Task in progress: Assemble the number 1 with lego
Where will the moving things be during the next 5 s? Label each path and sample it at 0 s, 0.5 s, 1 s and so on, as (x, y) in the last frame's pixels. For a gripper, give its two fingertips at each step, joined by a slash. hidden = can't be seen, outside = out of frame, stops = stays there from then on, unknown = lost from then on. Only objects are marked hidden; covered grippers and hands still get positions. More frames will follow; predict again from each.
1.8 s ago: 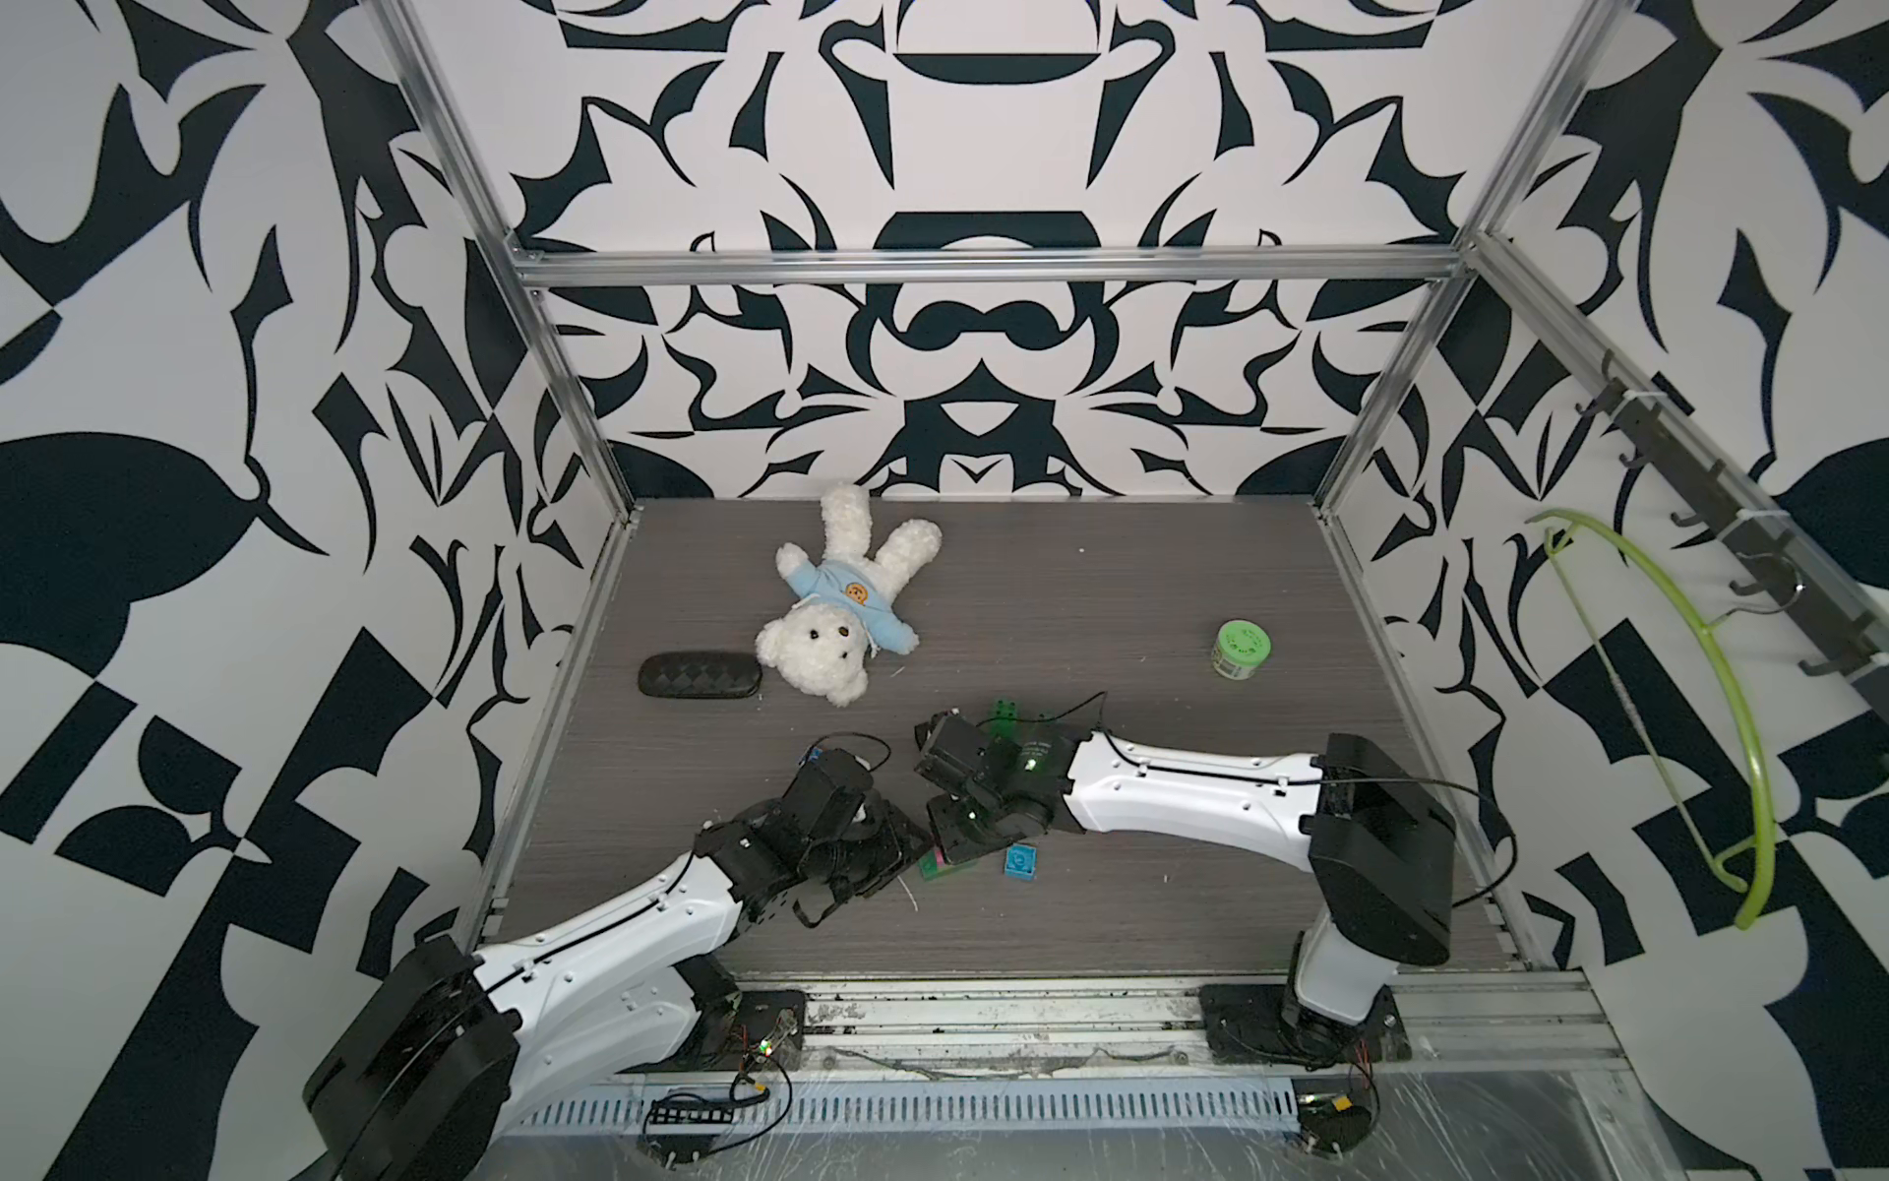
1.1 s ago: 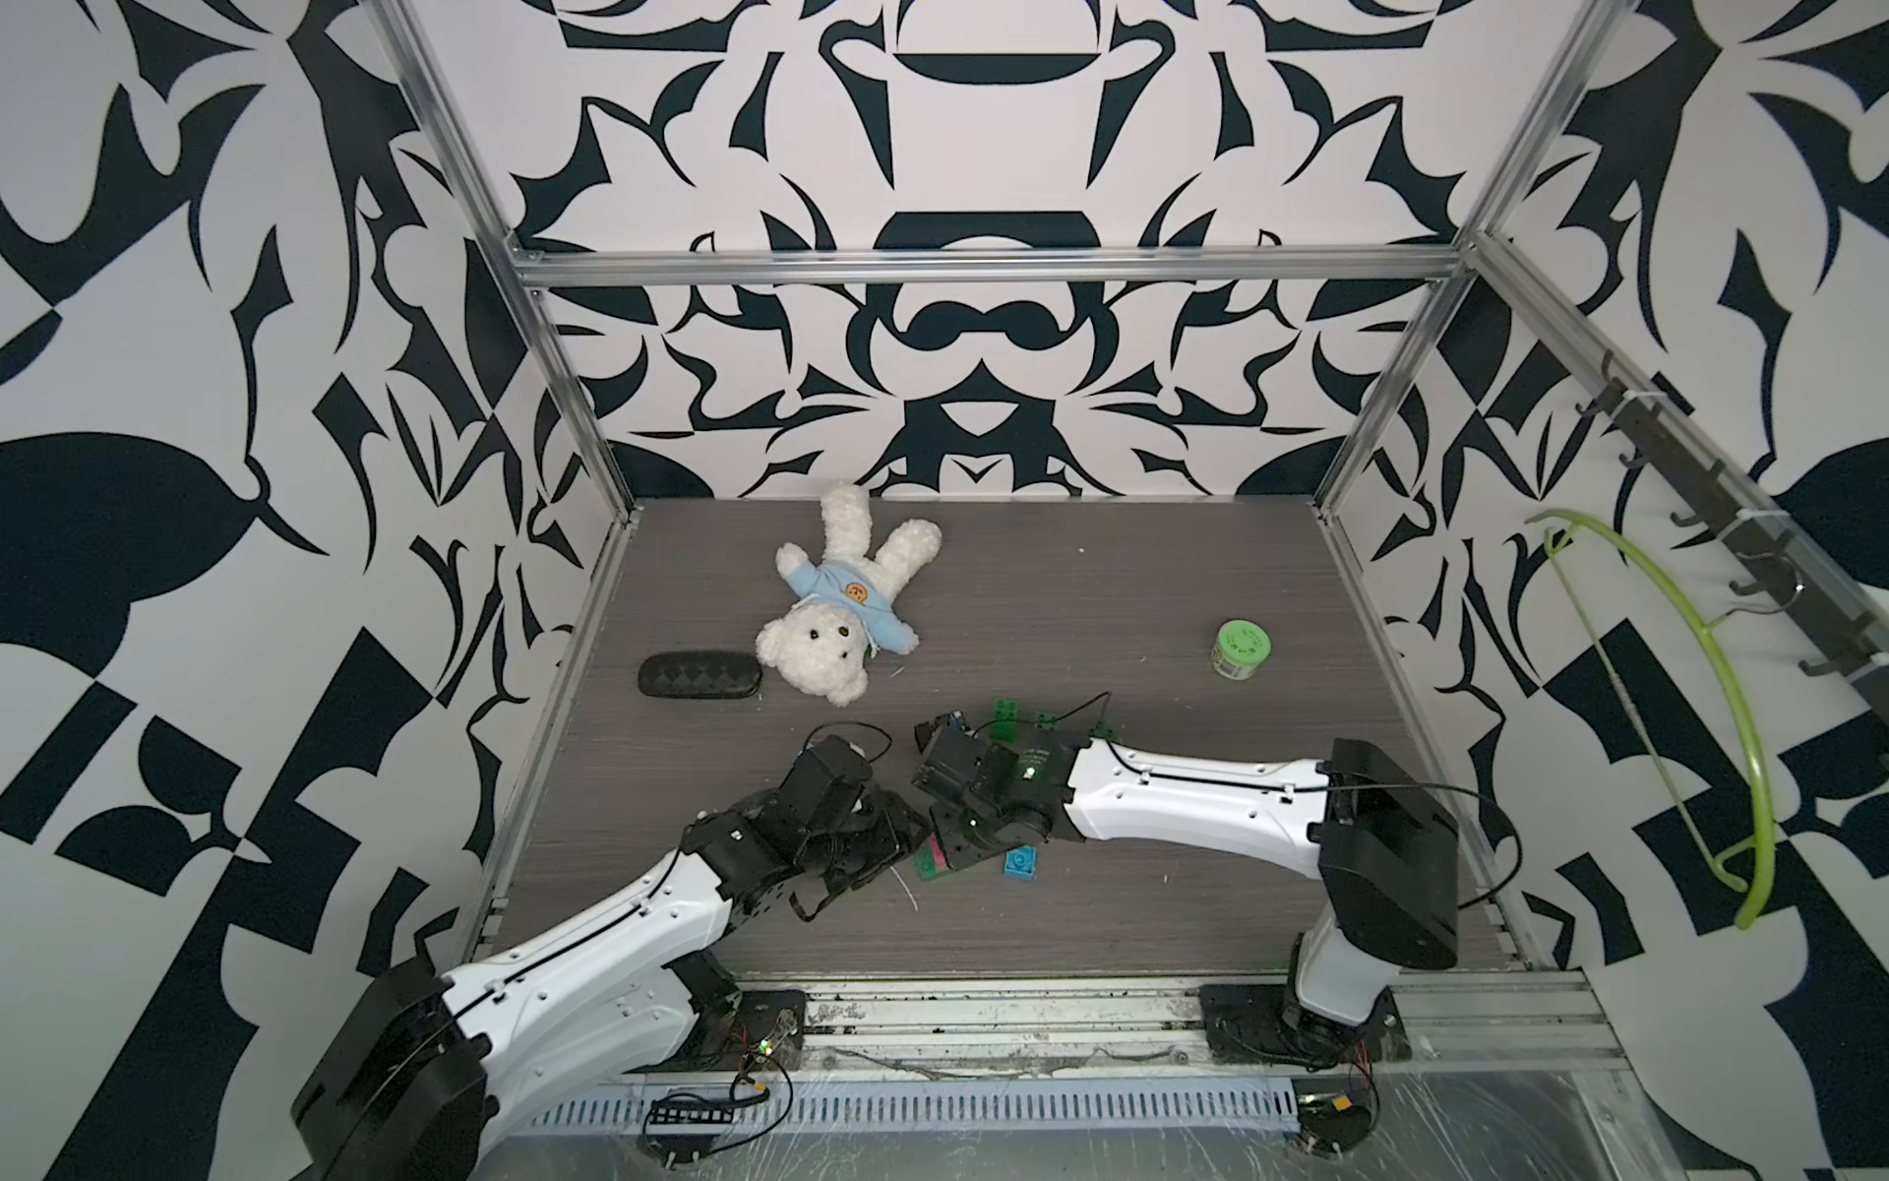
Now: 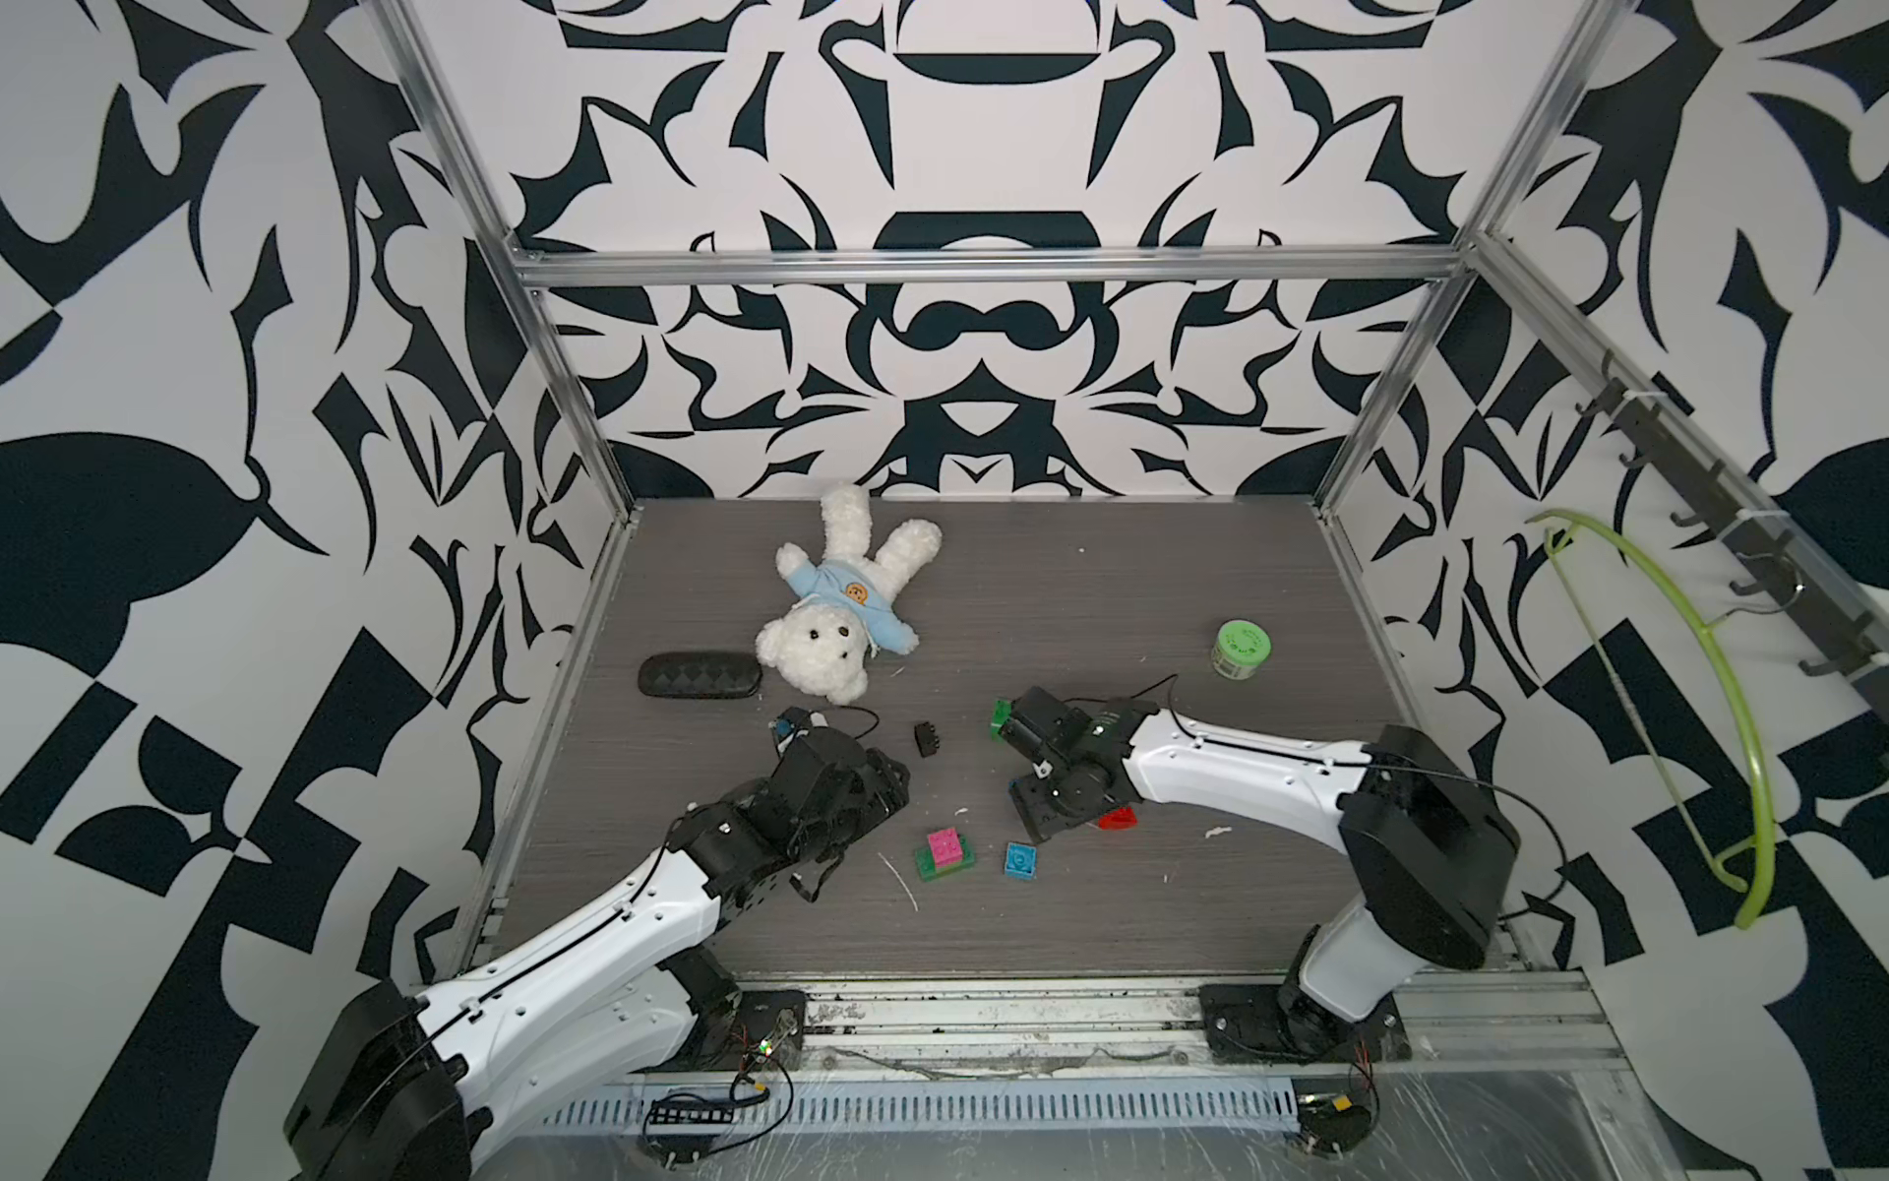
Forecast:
dark blue lego brick: hidden hidden hidden (986, 762) (960, 810) (944, 839) stops
robot's left gripper: (863, 804)/(905, 772) (853, 805)/(894, 771) (851, 808)/(891, 773) (841, 820)/(879, 782) (830, 828)/(865, 787) (821, 839)/(854, 797) (820, 840)/(853, 797) (820, 840)/(853, 797) (819, 839)/(852, 796) (820, 849)/(861, 803) (861, 865)/(903, 829)
robot's right gripper: (1022, 818)/(1068, 799) (1006, 795)/(1035, 783) (1006, 783)/(1025, 773) (980, 781)/(982, 756) (955, 831)/(946, 806) (948, 855)/(938, 831) (944, 850)/(936, 826) (942, 853)/(934, 830) (940, 857)/(930, 828) (930, 847)/(922, 791) (956, 798)/(974, 788)

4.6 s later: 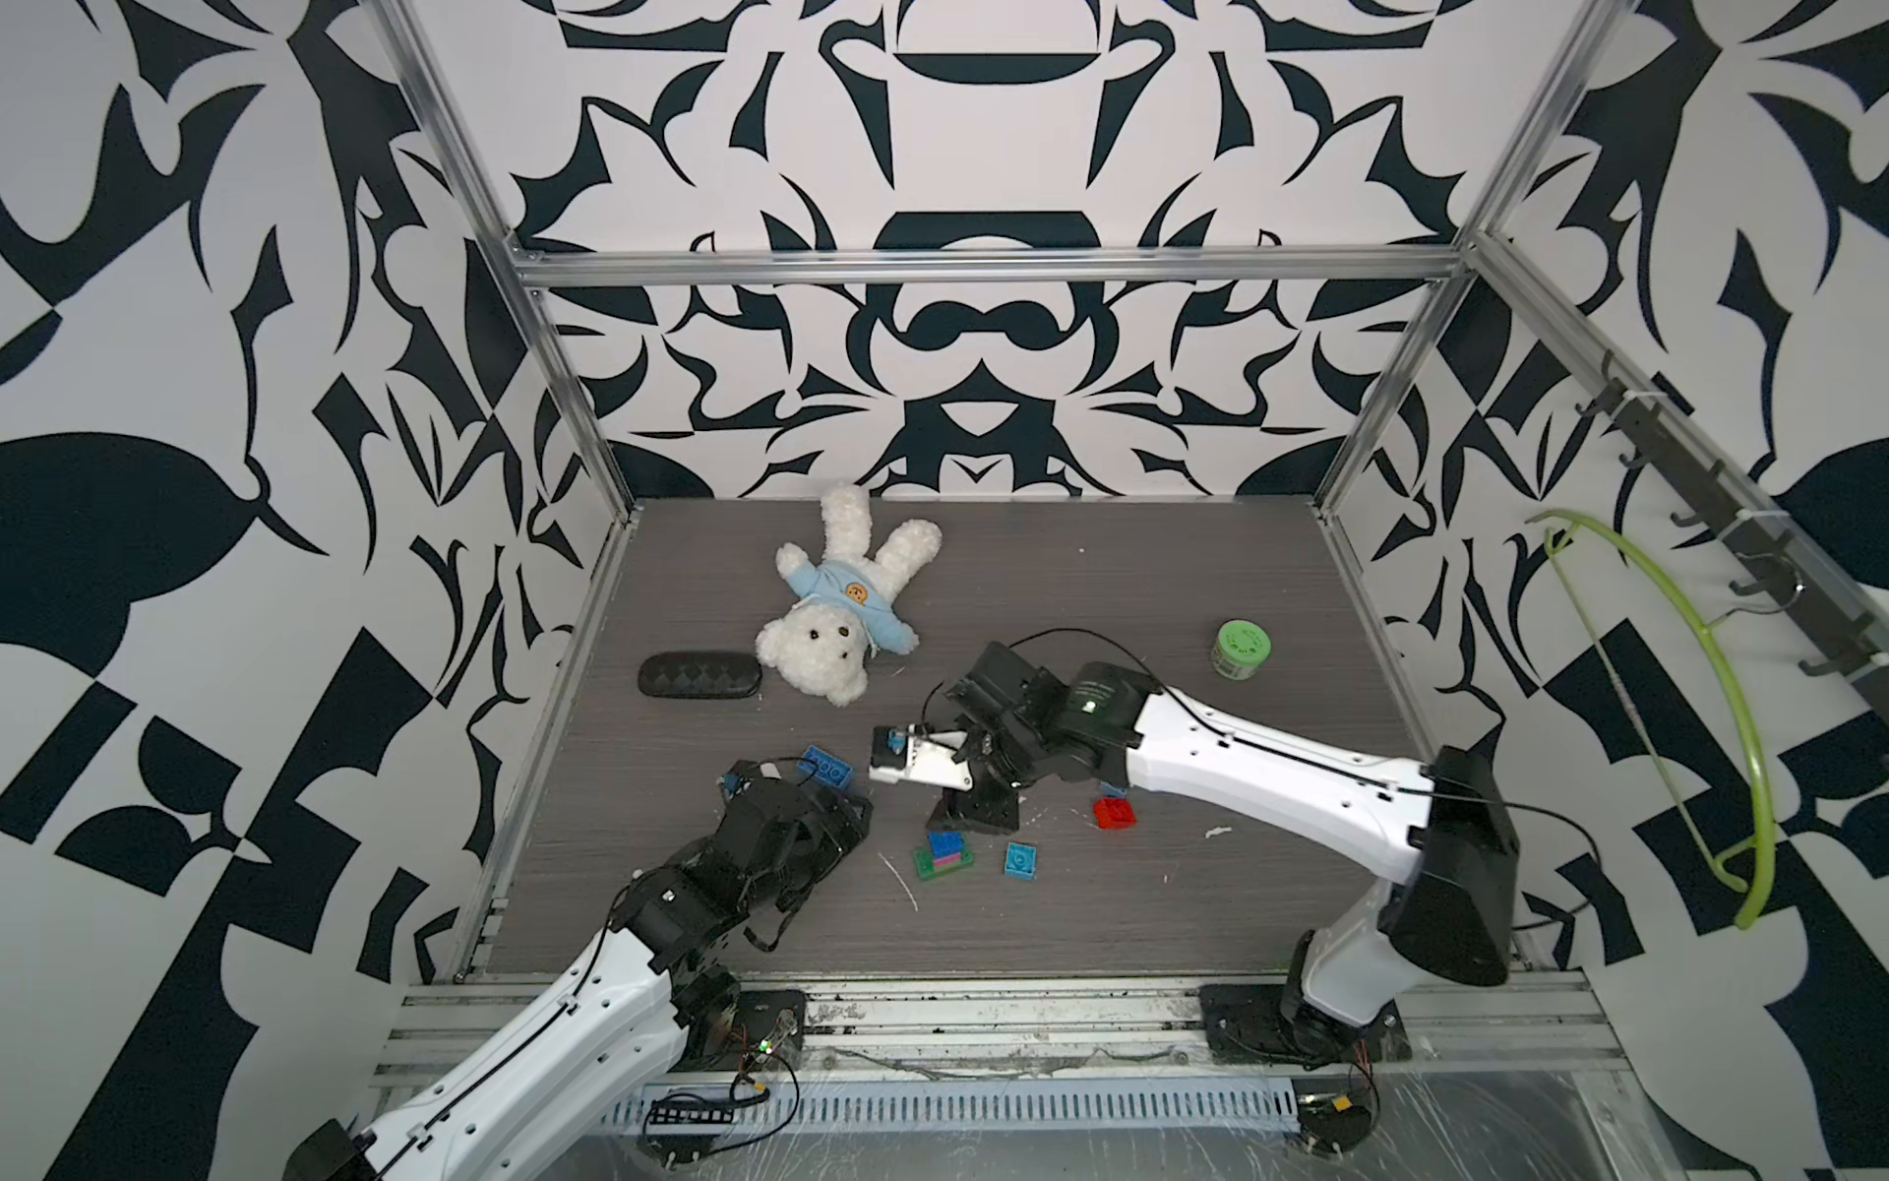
robot's left gripper: (825, 853)/(870, 806) (873, 865)/(913, 833) (899, 868)/(933, 844) (903, 865)/(935, 844) (902, 862)/(931, 841) (902, 864)/(930, 842) (888, 844)/(923, 819) (878, 831)/(924, 803) (864, 820)/(909, 787) (856, 821)/(901, 786) (849, 803)/(897, 770)
robot's right gripper: (928, 819)/(931, 779) (956, 809)/(979, 800) (937, 828)/(962, 822) (941, 834)/(958, 830) (937, 838)/(952, 833) (937, 837)/(952, 833) (935, 801)/(965, 791) (1012, 843)/(1063, 833) (998, 859)/(1043, 852) (1003, 859)/(1027, 857) (980, 797)/(1002, 790)

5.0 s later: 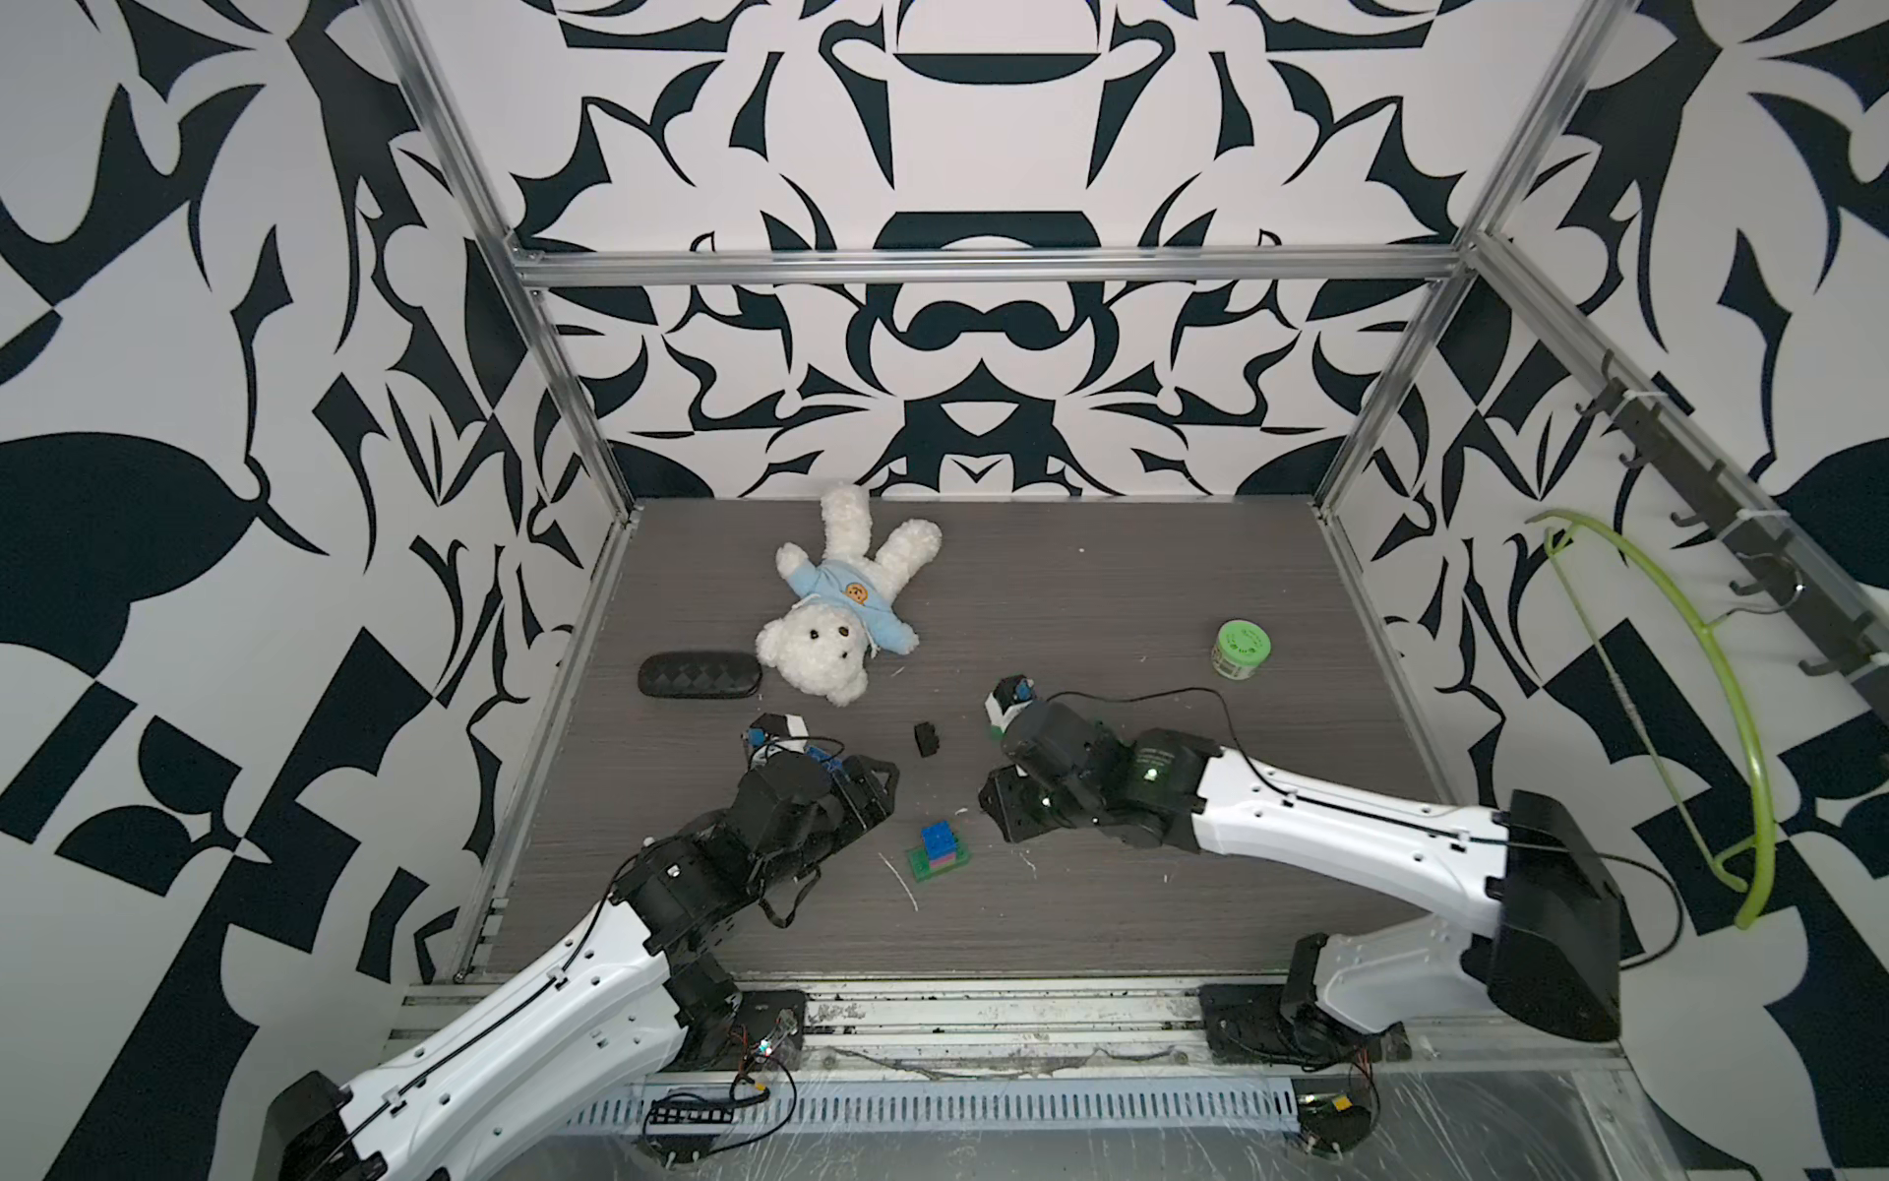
light blue lego brick: hidden (968, 753) (960, 723) (956, 706) (956, 697) (953, 750) (950, 804) (948, 836) hidden hidden hidden
robot's left gripper: (850, 803)/(897, 770) (910, 761)/(949, 723) (956, 730)/(970, 693) (961, 710)/(963, 682) (959, 704)/(960, 686) (896, 747)/(921, 739) (917, 788)/(943, 808) (921, 828)/(934, 859) (937, 820)/(950, 851) (938, 810)/(954, 844) (938, 805)/(958, 849)
robot's right gripper: (980, 796)/(1002, 789) (961, 765)/(972, 741) (949, 736)/(958, 709) (947, 718)/(957, 690) (947, 724)/(961, 683) (1011, 709)/(1048, 683) (1079, 709)/(1120, 699) (1089, 715)/(1131, 705) stops

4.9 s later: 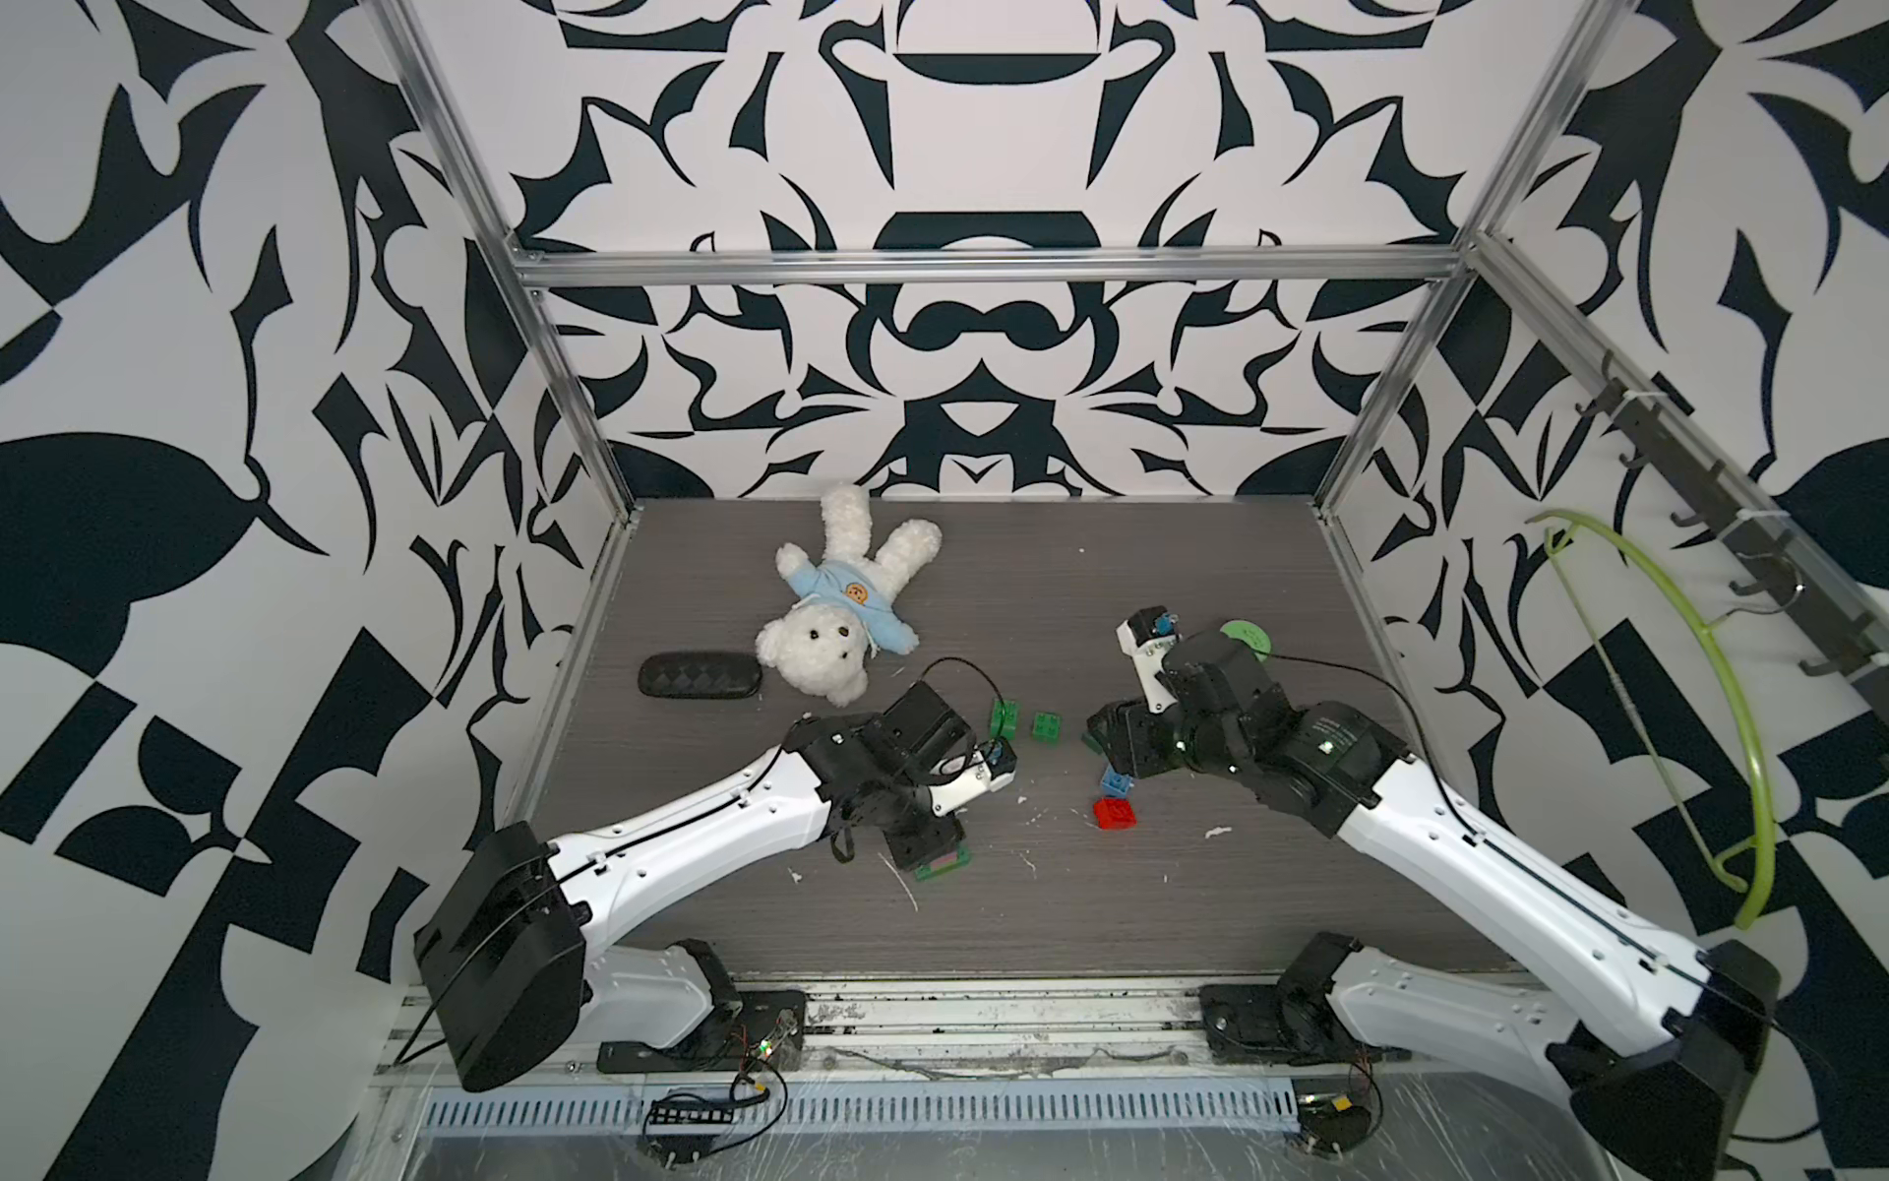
robot's left gripper: (938, 810)/(955, 846) (926, 751)/(974, 815) (869, 819)/(919, 800) (891, 832)/(925, 808) (903, 837)/(930, 817) (908, 839)/(932, 821) stops
robot's right gripper: (1089, 722)/(1130, 712) (1078, 733)/(1118, 725) (974, 803)/(1005, 795) (940, 816)/(966, 810) (935, 818)/(955, 812) stops

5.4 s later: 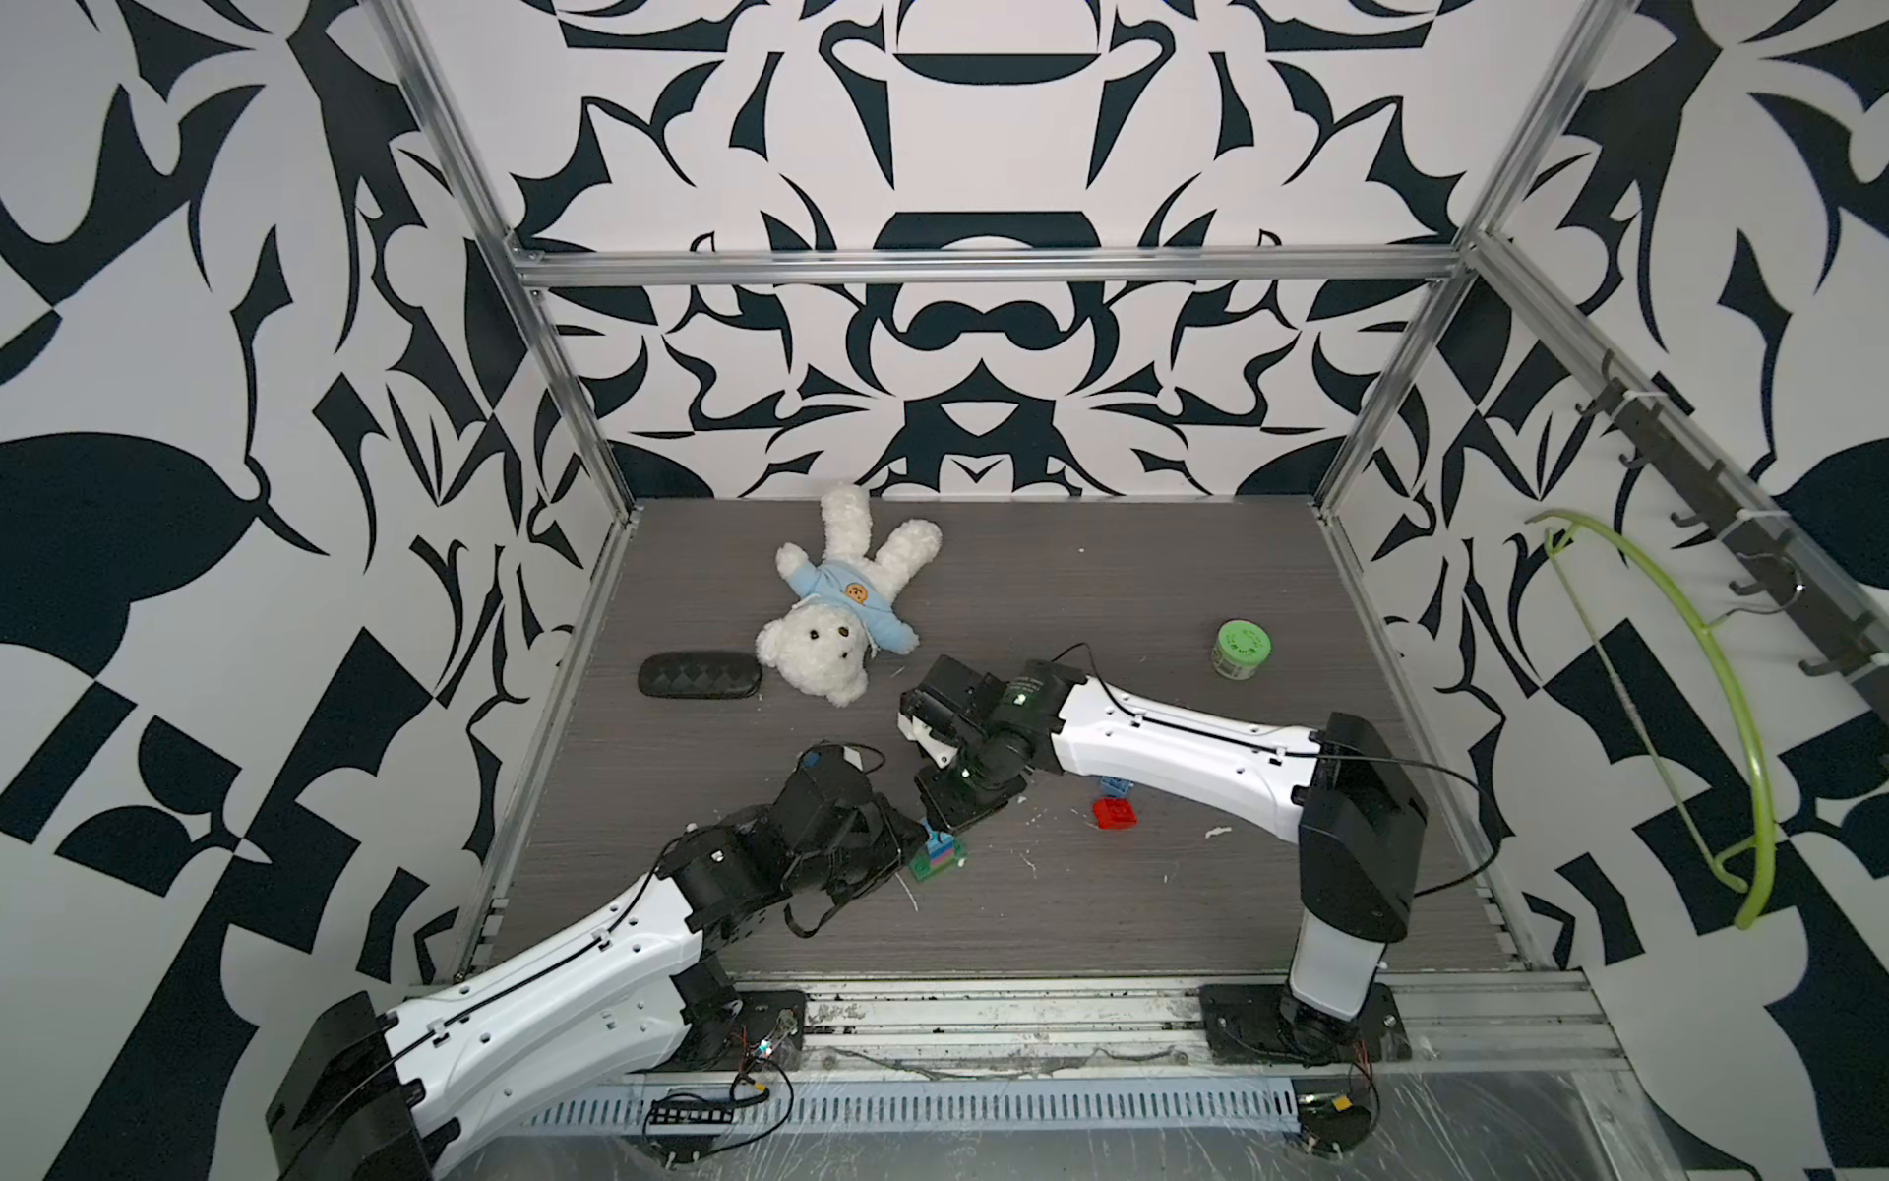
long green lego brick: (939, 862) (936, 862) (933, 862) (930, 862) (927, 862) hidden hidden (1009, 800) stops
dark blue lego brick: (941, 841) (937, 841) (933, 841) (928, 841) (924, 841) hidden hidden hidden hidden (1015, 779) (1015, 779)
light blue lego brick: (941, 830) (937, 830) (932, 830) (926, 830) (921, 830) hidden hidden hidden hidden (1015, 768) (1015, 768)
robot's left gripper: (918, 843)/(927, 835) (918, 845)/(927, 837) (914, 849)/(930, 836) (879, 833)/(912, 809) (840, 825)/(871, 793) (833, 827)/(864, 794) (828, 831)/(860, 798) (830, 834)/(862, 800) (833, 832)/(866, 799) (904, 809)/(940, 787) (932, 807)/(967, 787)
robot's right gripper: (927, 824)/(942, 816) (927, 825)/(942, 817) (926, 824)/(941, 816) (910, 803)/(946, 781) (910, 858)/(953, 814) (914, 850)/(935, 831) (961, 798)/(984, 787) (996, 784)/(1024, 778) (988, 779)/(1041, 767) (1017, 753)/(1044, 749) (1012, 762)/(1033, 759)

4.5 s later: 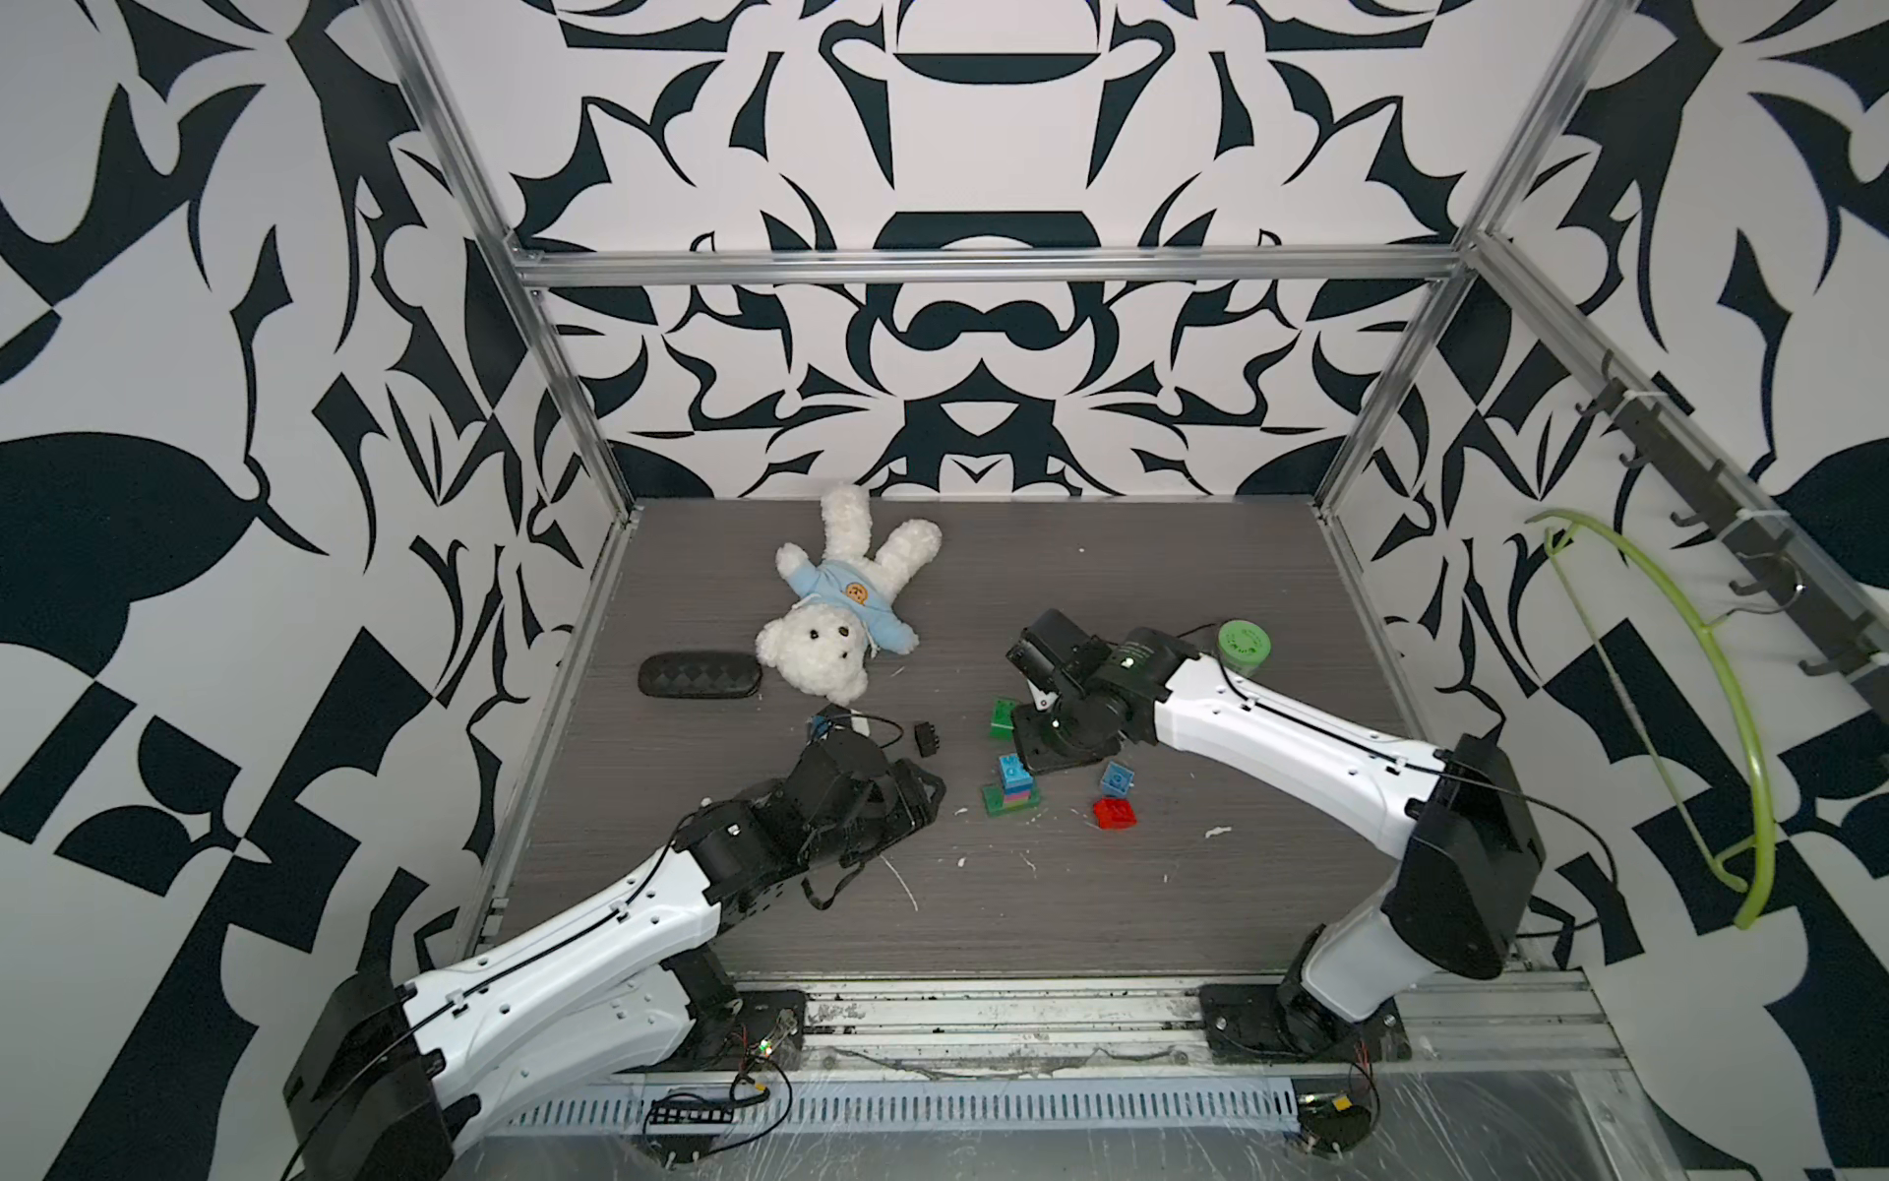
red lego brick: (1113, 812) (1113, 812) (1113, 812) (1113, 812) (1113, 812) hidden hidden hidden (1186, 850) (1185, 848) (1154, 832)
robot's right gripper: (1017, 755)/(1042, 751) (1013, 763)/(1033, 759) (1015, 760)/(1031, 758) (1012, 731)/(1049, 725) (1081, 799)/(1135, 790) (1080, 820)/(1119, 812) (1098, 819)/(1114, 816) (1109, 800)/(1119, 798) (1150, 822)/(1205, 827) (1159, 834)/(1186, 837) (1144, 823)/(1161, 825)

